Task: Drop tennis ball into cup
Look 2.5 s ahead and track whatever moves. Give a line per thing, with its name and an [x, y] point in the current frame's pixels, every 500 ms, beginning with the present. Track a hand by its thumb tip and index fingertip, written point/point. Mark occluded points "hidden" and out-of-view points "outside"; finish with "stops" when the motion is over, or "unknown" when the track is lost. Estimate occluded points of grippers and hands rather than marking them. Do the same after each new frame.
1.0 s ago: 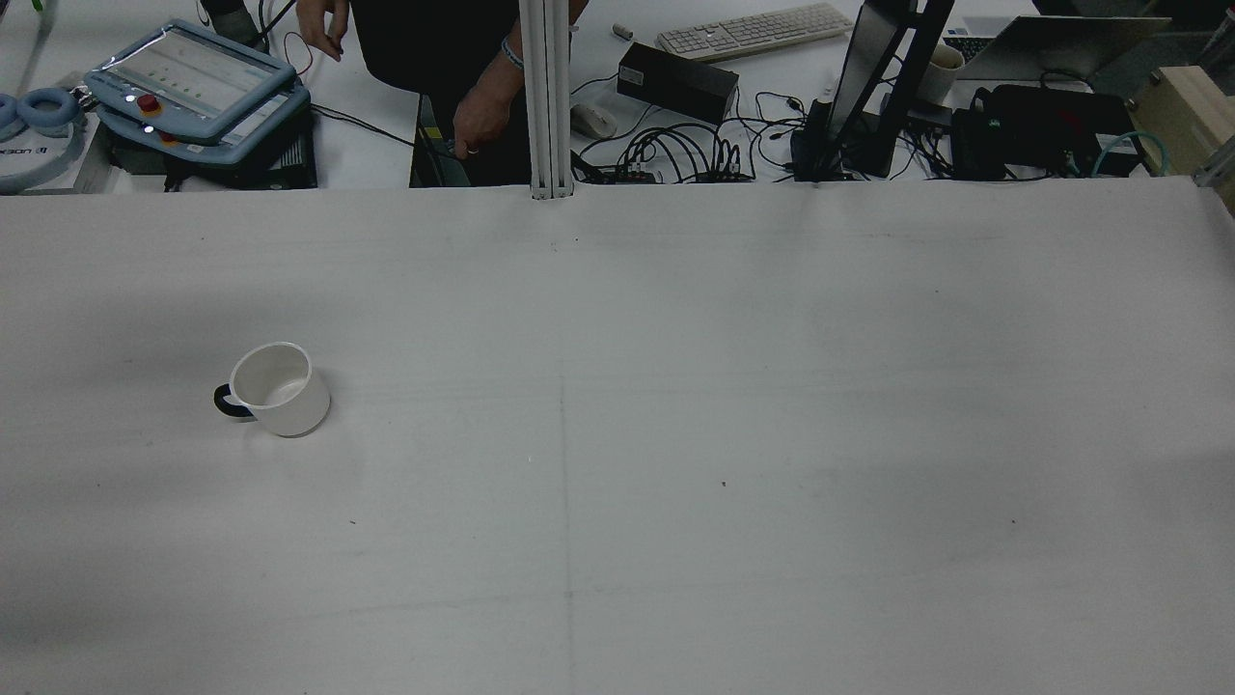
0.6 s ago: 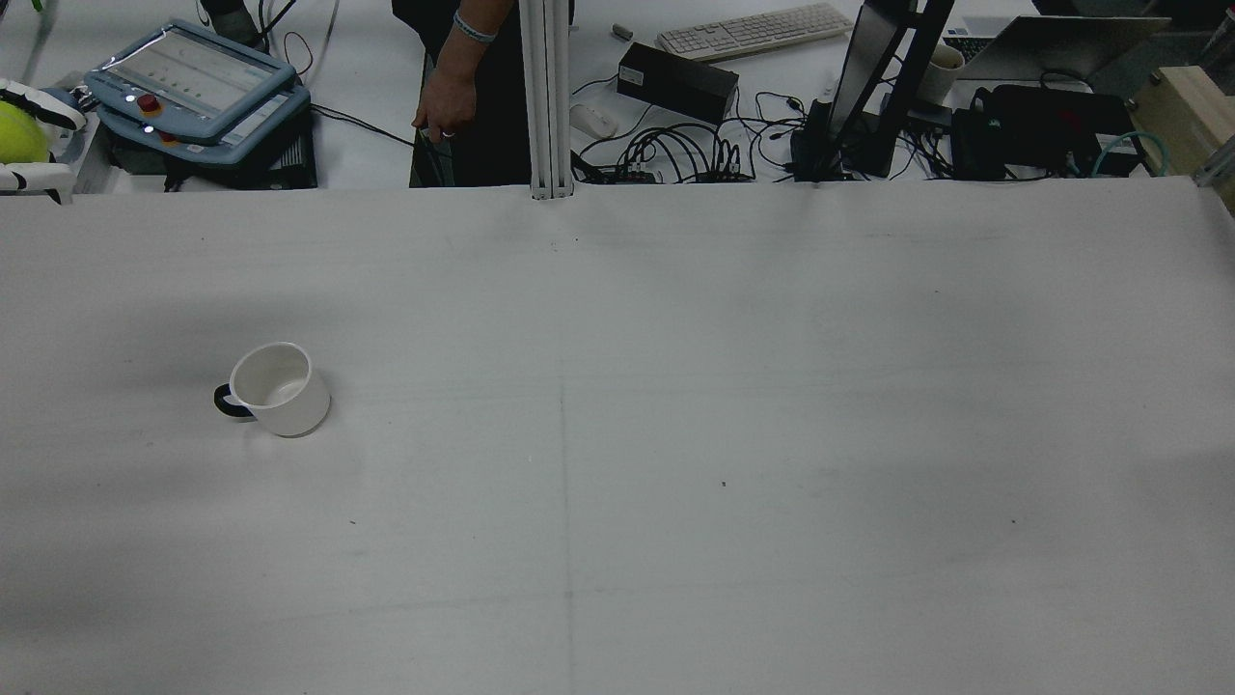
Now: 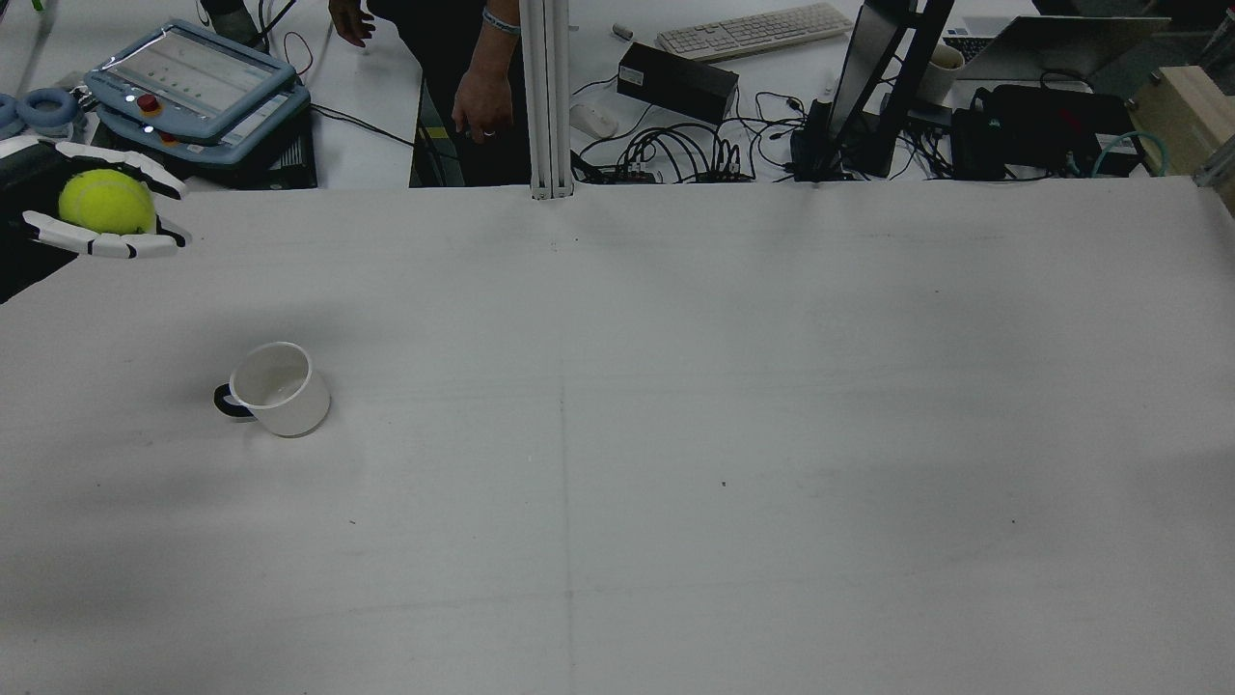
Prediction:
yellow tennis ball: [106, 205] [191, 251] [221, 276] [241, 307] [258, 342] [275, 376]
black and white robot hand: [181, 243]/[183, 189] [251, 289]/[265, 241] [277, 312]/[292, 266] [238, 270]/[252, 228] [170, 199]/[181, 162] [102, 128]/[111, 96]
human hand on the left: [369, 19]/[370, 35] [382, 36]/[382, 60] [381, 47]/[379, 64] stops

